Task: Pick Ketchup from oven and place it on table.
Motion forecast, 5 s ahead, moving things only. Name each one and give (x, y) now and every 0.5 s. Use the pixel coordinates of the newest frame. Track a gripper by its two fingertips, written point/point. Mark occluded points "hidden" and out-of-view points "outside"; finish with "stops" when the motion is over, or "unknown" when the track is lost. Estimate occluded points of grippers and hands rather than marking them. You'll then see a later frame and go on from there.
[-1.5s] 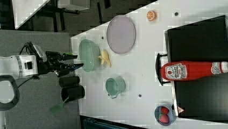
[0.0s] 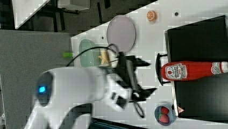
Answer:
red ketchup bottle: (193, 71) (195, 72) (196, 73) (197, 71) (186, 67) (151, 65) (116, 63) (100, 63) (130, 65) (134, 65) (137, 65)
black robot gripper: (151, 64)/(157, 89) (163, 65)/(168, 88) (174, 67)/(178, 87) (178, 65)/(182, 85) (166, 64)/(171, 82) (138, 65)/(143, 80) (109, 66)/(115, 77) (96, 67)/(103, 77) (125, 69)/(131, 79) (117, 66)/(124, 76) (108, 62)/(117, 74)

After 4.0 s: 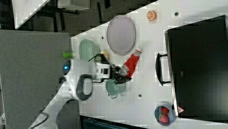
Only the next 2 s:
red ketchup bottle: (130, 65) (134, 65) (137, 65) (140, 64) (140, 64)
black robot gripper: (125, 69)/(131, 79) (117, 66)/(124, 76) (108, 62)/(117, 74) (97, 59)/(106, 71) (60, 59)/(71, 73)

